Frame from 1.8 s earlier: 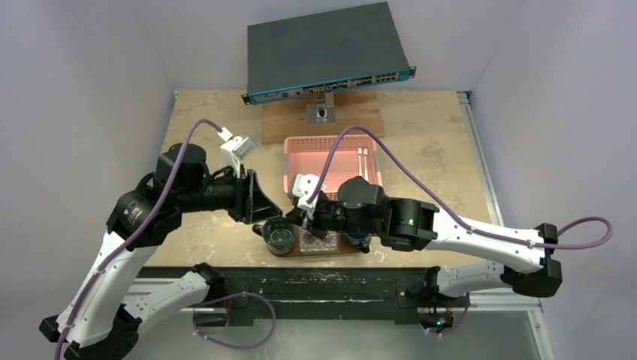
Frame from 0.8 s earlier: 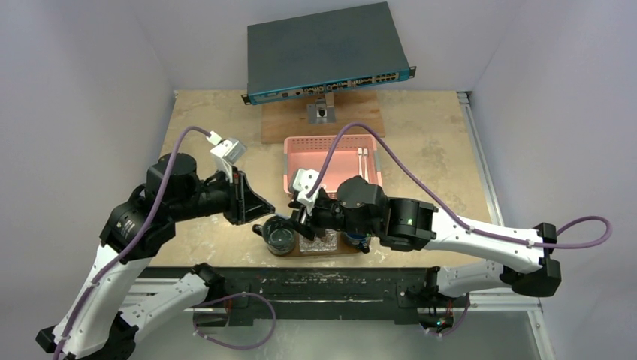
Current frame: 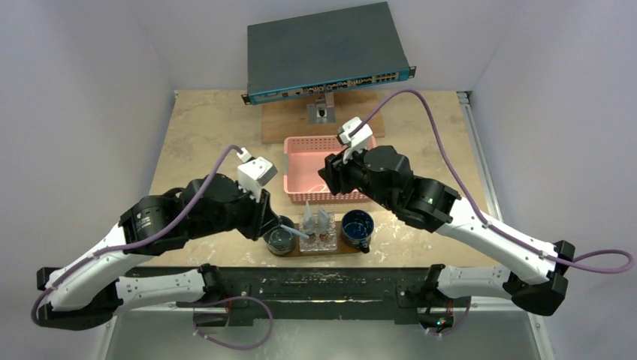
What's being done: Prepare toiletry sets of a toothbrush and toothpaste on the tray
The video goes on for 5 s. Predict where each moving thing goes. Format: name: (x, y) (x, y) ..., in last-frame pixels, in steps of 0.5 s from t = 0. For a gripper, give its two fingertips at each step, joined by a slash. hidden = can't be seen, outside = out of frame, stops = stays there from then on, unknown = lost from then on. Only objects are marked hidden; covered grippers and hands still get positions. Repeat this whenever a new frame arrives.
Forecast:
light blue toothbrush: (293, 231) (296, 232) hidden hidden hidden hidden hidden hidden (309, 241) stops
robot's left gripper: (277, 218)/(281, 220) (290, 223)/(293, 226) (295, 222)/(299, 225) (303, 226)/(306, 229) (302, 231)/(305, 233) (302, 230)/(306, 232) (303, 228)/(307, 230) (303, 228)/(307, 231) (298, 227)/(307, 232) (294, 219)/(311, 230) (281, 203)/(306, 218)
robot's right gripper: (320, 170)/(334, 160) (336, 167)/(351, 160) (339, 169)/(354, 162) (340, 172)/(355, 165) (340, 173)/(355, 166) (339, 174)/(354, 167) (338, 174)/(353, 167) (337, 175)/(353, 168) (336, 176)/(352, 168) (333, 178)/(350, 170) (338, 177)/(355, 171)

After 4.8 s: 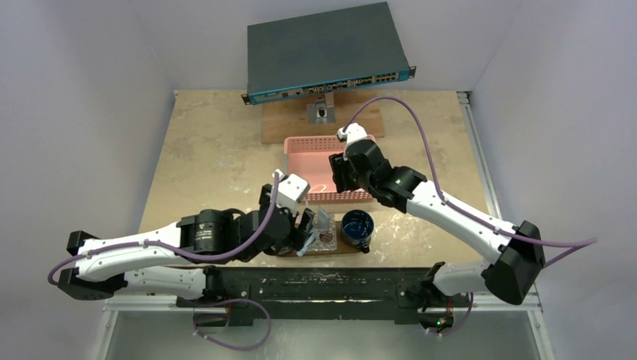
white toothbrush: hidden (360, 169) (360, 169) (360, 169) (360, 169) (359, 169) (354, 169) (352, 168) (351, 165) (352, 153) (342, 146)
robot's left gripper: (287, 208)/(310, 223) (265, 192)/(293, 205) (246, 184)/(274, 193) (243, 189)/(271, 197) (246, 189)/(272, 198) (246, 189)/(272, 197) (246, 189)/(272, 197) (245, 188)/(272, 197) (247, 188)/(273, 197) (256, 188)/(281, 197) (280, 188)/(300, 199)
robot's right gripper: (335, 178)/(352, 171) (343, 177)/(361, 173) (346, 174)/(363, 171) (345, 168)/(360, 166) (348, 167)/(364, 166) (347, 168)/(361, 167) (351, 166)/(353, 166) (350, 167)/(350, 167) (348, 157)/(348, 157) (350, 141)/(350, 141) (341, 134)/(342, 133)

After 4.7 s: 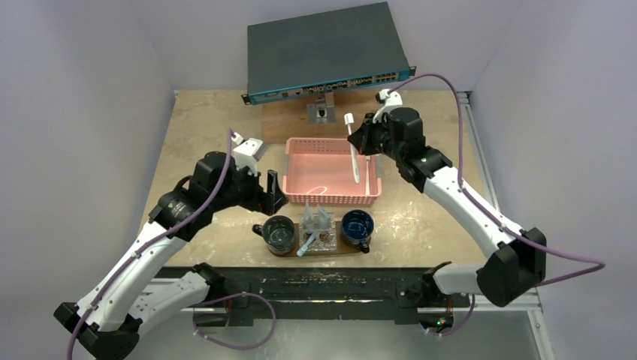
white toothbrush: (353, 147) (336, 147) (315, 159) (301, 165) (300, 162) (301, 161) (303, 167) (300, 184) (294, 208) (291, 224) (291, 229)
robot's left gripper: (263, 189)/(287, 199) (289, 187)/(305, 198) (300, 192)/(307, 205) (307, 196)/(307, 209) (307, 200)/(304, 208) (305, 204)/(305, 205) (304, 208)/(304, 210) (296, 227)/(296, 229) (283, 248)/(283, 250) (276, 262)/(276, 264) (275, 265)/(275, 267)
robot's right gripper: (350, 137)/(350, 137) (332, 136)/(332, 136) (311, 147)/(311, 147) (298, 156)/(298, 156) (296, 150)/(296, 150) (300, 149)/(300, 149) (303, 160)/(305, 155) (309, 183)/(314, 167) (321, 206)/(324, 184) (317, 215)/(315, 196) (312, 215)/(311, 199)

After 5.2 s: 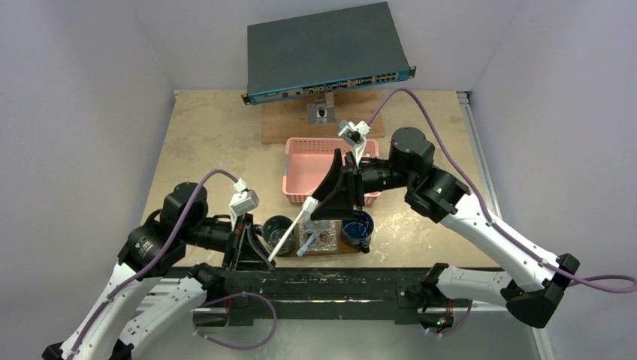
white toothbrush: (291, 230) (291, 230) (291, 230) (292, 231) (293, 234) (309, 235) (333, 227) (331, 232) stops
robot's left gripper: (275, 265)/(275, 268) (275, 266)/(275, 269) (275, 265)/(275, 267) (275, 265)/(275, 267) (275, 254)/(276, 267) (270, 235)/(278, 254) (263, 225)/(277, 246) (258, 220)/(275, 241) stops
robot's right gripper: (311, 214)/(309, 200) (307, 209)/(305, 198) (307, 209)/(306, 202) (304, 209)/(304, 207) (305, 213)/(305, 212) (322, 214)/(322, 213) (349, 203)/(350, 201) (344, 211)/(346, 209) (332, 225)/(333, 223) stops

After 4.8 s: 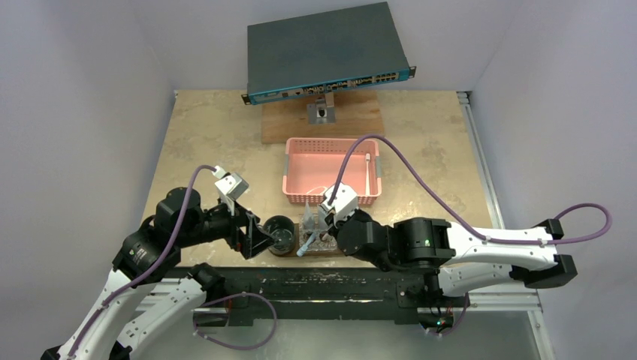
robot's left gripper: (260, 220)/(278, 239) (261, 218)/(279, 237) (261, 218)/(279, 237) (261, 218)/(279, 236) (262, 217)/(280, 236) (262, 217)/(280, 235) (263, 217)/(281, 235) (263, 218)/(281, 235) (264, 219)/(282, 236) (263, 215)/(282, 232) (254, 193)/(280, 206)
robot's right gripper: (331, 225)/(333, 224) (332, 230)/(334, 228) (332, 229)/(334, 228) (332, 228)/(334, 227) (332, 229)/(334, 228) (332, 231)/(334, 230) (332, 236)/(337, 233) (333, 244)/(337, 241) (337, 240)/(343, 236) (341, 230)/(354, 223) (354, 186)/(371, 180)

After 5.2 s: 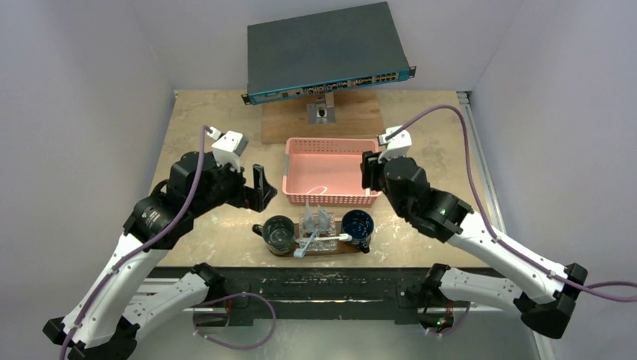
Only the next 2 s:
robot's left gripper: (245, 180)/(275, 190) (218, 162)/(252, 162) (208, 174)/(241, 173) (205, 194)/(237, 194) (213, 201)/(243, 205)
robot's right gripper: (362, 163)/(381, 159) (394, 135)/(415, 135) (398, 148)/(429, 148) (402, 160)/(432, 161) (403, 168)/(432, 169)

